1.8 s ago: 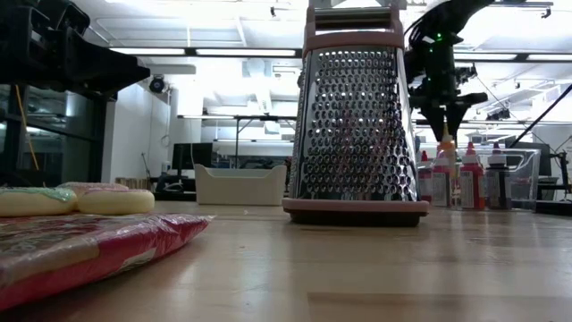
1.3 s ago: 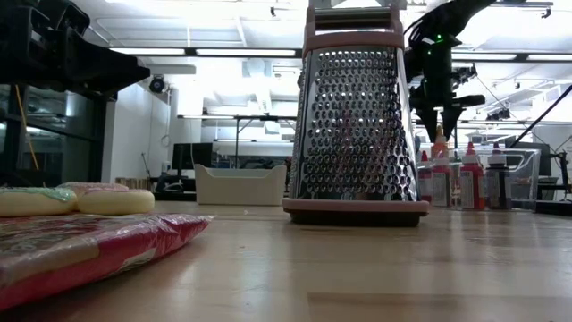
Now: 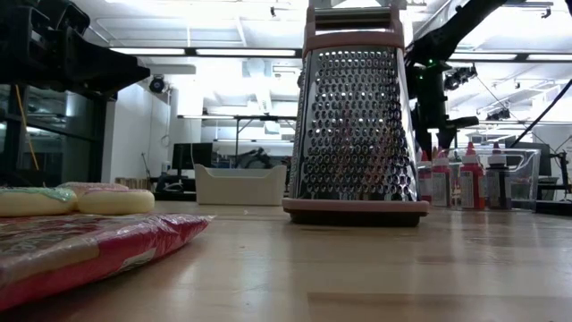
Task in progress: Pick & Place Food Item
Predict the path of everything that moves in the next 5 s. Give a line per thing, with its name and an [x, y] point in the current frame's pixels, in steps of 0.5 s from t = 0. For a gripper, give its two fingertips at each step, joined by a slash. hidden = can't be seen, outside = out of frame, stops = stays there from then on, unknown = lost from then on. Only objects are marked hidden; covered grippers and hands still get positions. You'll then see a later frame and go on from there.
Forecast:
robot's right gripper: [430, 159]/[439, 158] [428, 162]/[438, 161] [427, 162]/[440, 161] [425, 162]/[440, 161] [424, 161]/[438, 161] [423, 150]/[438, 150] [424, 146]/[438, 147] [427, 128]/[441, 131] [416, 120]/[427, 125] [426, 99]/[436, 107] [450, 69]/[458, 78]

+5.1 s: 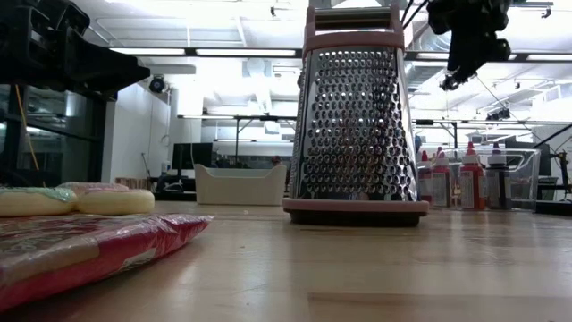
robot's right gripper: [450, 70]/[457, 80] [445, 67]/[449, 81] [455, 52]/[458, 66] [462, 40]/[463, 56] [495, 29]/[491, 51] outside/[550, 31] outside/[542, 25] outside/[532, 11] stops

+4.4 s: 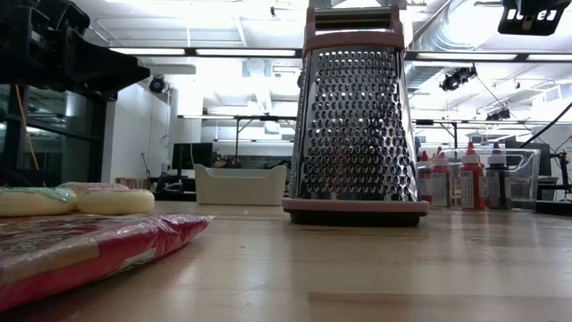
robot's left gripper: [153, 63]/[142, 53] [153, 63]/[142, 50] [153, 51]/[143, 33] [160, 34]/[151, 12] [182, 17]/outside [198, 6]/outside [205, 14]/outside [210, 20]/outside [206, 22]/outside outside outside
robot's right gripper: outside/[532, 11] outside/[532, 11] outside/[532, 11] outside/[532, 11] outside/[532, 11] outside/[532, 11] outside/[531, 11] outside/[531, 10] outside/[531, 9] outside/[527, 3] outside

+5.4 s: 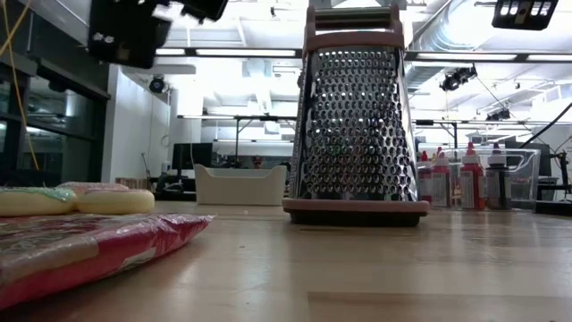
robot's left gripper: [173, 31]/outside [146, 67]/[174, 27] [157, 113]/[193, 84] [120, 143]/[155, 128] [120, 141]/[154, 127] [123, 116]/[157, 97] [102, 76]/[135, 58] [76, 123]/[115, 113] [57, 121]/[98, 112] [11, 165]/[57, 160] [4, 187]/[51, 184]

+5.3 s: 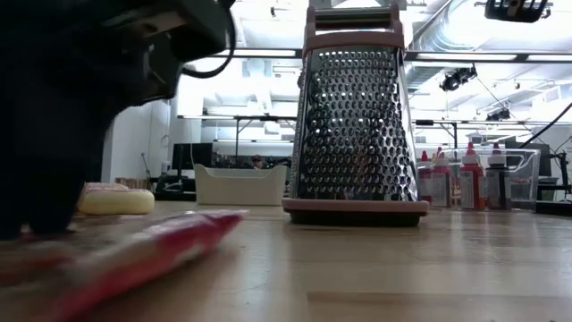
red plastic food package: [95, 258] [107, 260] [103, 259] [103, 259] [104, 259] [109, 260] [131, 266] [135, 267] [138, 267] stops
robot's left gripper: [52, 197]/[96, 190] [84, 193]/[127, 184] [70, 169]/[111, 159] [64, 179]/[101, 175] [76, 179]/[113, 173] [68, 209]/[110, 199] [97, 203]/[140, 187] [107, 199]/[148, 181] [41, 201]/[85, 179] [34, 196]/[76, 170] [42, 193]/[83, 164]

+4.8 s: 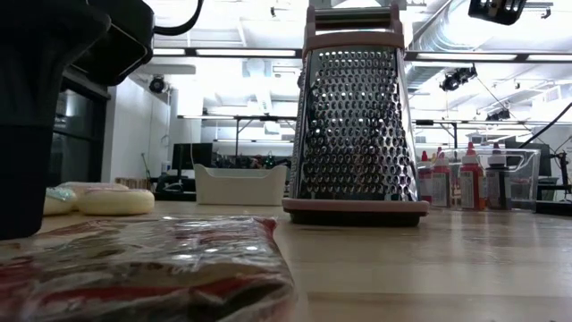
red plastic food package: [141, 267] [141, 267] [150, 268] [156, 269] [168, 270] [171, 270] [171, 270] [174, 270] stops
robot's left gripper: [38, 193]/[80, 164] [44, 192]/[86, 164] [48, 189]/[91, 158] [52, 188]/[95, 156] [70, 180]/[113, 145] [70, 180]/[112, 145] [70, 180]/[113, 144] [74, 177]/[117, 139] [78, 175]/[121, 136] [78, 175]/[122, 137] [83, 177]/[124, 141]
robot's right gripper: outside outside [522, 32]/[490, 69] outside/[538, 117] [544, 169]/[464, 185] [419, 175]/[382, 183] [371, 166]/[346, 172] [327, 188]/[307, 191] [296, 141]/[279, 151] [271, 184]/[258, 189] [272, 246]/[261, 244]

